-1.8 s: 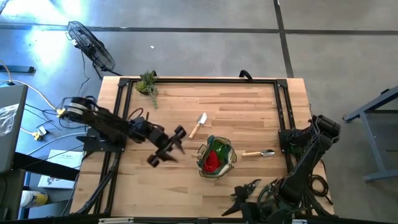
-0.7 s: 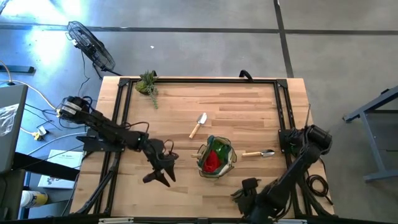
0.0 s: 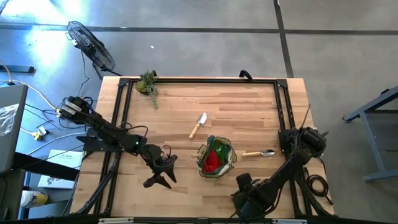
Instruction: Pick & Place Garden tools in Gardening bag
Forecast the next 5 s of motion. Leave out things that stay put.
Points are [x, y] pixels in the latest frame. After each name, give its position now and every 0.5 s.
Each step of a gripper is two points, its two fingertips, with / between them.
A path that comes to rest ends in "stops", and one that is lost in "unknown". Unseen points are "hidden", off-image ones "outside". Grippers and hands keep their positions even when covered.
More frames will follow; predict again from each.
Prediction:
green and beige gardening bag: [216, 158] [216, 158] [216, 158] [216, 158] [216, 158] [216, 158] [216, 158] [216, 158] [216, 158] [218, 155] [220, 150]
robot's left gripper: [176, 184]/[171, 189] [176, 183]/[171, 188] [176, 183]/[171, 188] [176, 182]/[172, 188] [176, 182]/[172, 188] [177, 182]/[172, 187] [177, 181]/[173, 187] [179, 178]/[175, 184] [183, 169]/[181, 176] [185, 167]/[183, 173] [184, 167]/[183, 173]
robot's right gripper: [246, 201]/[243, 193] [248, 204]/[244, 195] [247, 201]/[244, 192] [245, 197]/[244, 194] [242, 190]/[242, 189] [229, 194]/[229, 193] [220, 213]/[219, 211] [206, 190]/[206, 188] [199, 186]/[199, 184] [207, 170]/[208, 169] [214, 168]/[215, 166]

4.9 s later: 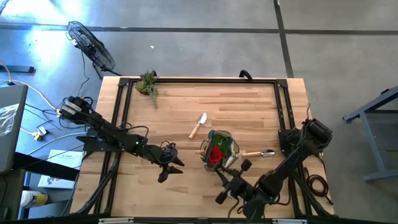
green and beige gardening bag: [220, 151] [220, 149] [220, 147] [220, 146] [220, 146] [220, 143] [220, 141] [220, 140] [220, 140] [221, 143] [222, 149]
robot's right gripper: [215, 166]/[216, 165] [206, 171]/[207, 170] [211, 162]/[211, 161] [217, 165]/[218, 164] [214, 160]/[215, 159] [209, 156]/[210, 155] [213, 157]/[214, 156] [207, 152]/[208, 151] [207, 152]/[208, 151] [210, 163]/[211, 161] [221, 168]/[222, 167]

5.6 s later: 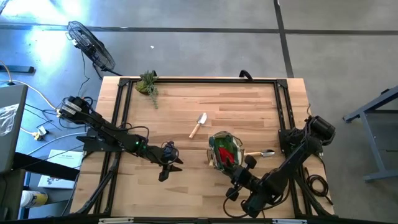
robot's right gripper: [224, 169]/[225, 168] [225, 175]/[227, 171] [227, 179]/[229, 175] [224, 182]/[225, 178] [216, 196]/[216, 191] [224, 222]/[222, 217] [238, 218]/[237, 213] [245, 198]/[247, 194] [247, 189]/[248, 186] [246, 173]/[248, 170] [245, 164]/[248, 161]

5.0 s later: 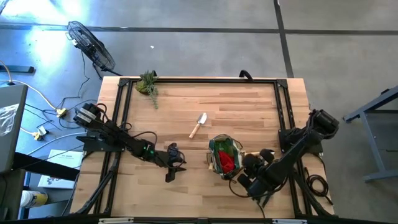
green and beige gardening bag: [226, 157] [226, 157] [225, 157] [224, 157] [222, 161] [223, 163] [223, 164] [223, 164] [223, 165] [225, 168] [227, 176]
robot's left gripper: [186, 164]/[186, 170] [199, 152]/[200, 159] [198, 147]/[199, 154] [203, 148]/[204, 154] [203, 146]/[205, 152] [202, 146]/[203, 152] [184, 149]/[186, 155] [185, 151]/[187, 157] stops
robot's right gripper: [245, 164]/[248, 161] [245, 163]/[247, 160] [244, 161]/[246, 158] [239, 163]/[242, 161] [234, 172]/[236, 169] [228, 189]/[229, 186] [227, 195]/[227, 191] [217, 170]/[218, 165] [222, 153]/[224, 150] [232, 162]/[234, 160] [226, 183]/[228, 181]

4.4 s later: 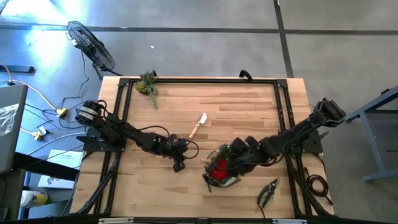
green and beige gardening bag: [225, 167] [227, 175] [226, 177] [228, 174] [234, 170] [230, 180] [226, 190] [222, 188] [223, 189] [225, 192] [225, 192]
robot's right gripper: [230, 157]/[232, 154] [228, 182]/[230, 179] [221, 178]/[223, 176] [224, 161]/[227, 158] [234, 158]/[237, 156] [235, 177]/[238, 176] [222, 183]/[223, 180] [214, 170]/[216, 168] [217, 179]/[218, 176] [228, 185]/[230, 182] [229, 189]/[231, 186]

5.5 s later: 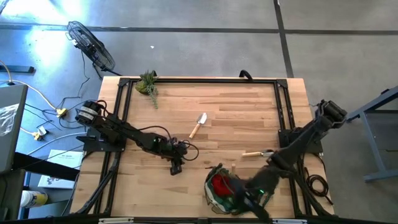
green and beige gardening bag: [225, 192] [225, 192] [223, 190] [220, 188] [216, 184] [210, 178] [203, 172] stops
robot's left gripper: [183, 157]/[184, 163] [183, 157]/[184, 163] [184, 157]/[185, 163] [184, 157]/[185, 163] [184, 157]/[185, 163] [184, 157]/[185, 163] [191, 147]/[193, 153] [194, 144]/[196, 150] [194, 133]/[197, 139] [188, 127]/[191, 133] [183, 140]/[184, 147]
robot's right gripper: [231, 217]/[228, 213] outside outside outside/[238, 221] [234, 221]/[235, 218] [217, 204]/[217, 202] [213, 207]/[213, 204] [213, 212]/[212, 209] outside [232, 217]/[230, 214] [243, 207]/[241, 203]

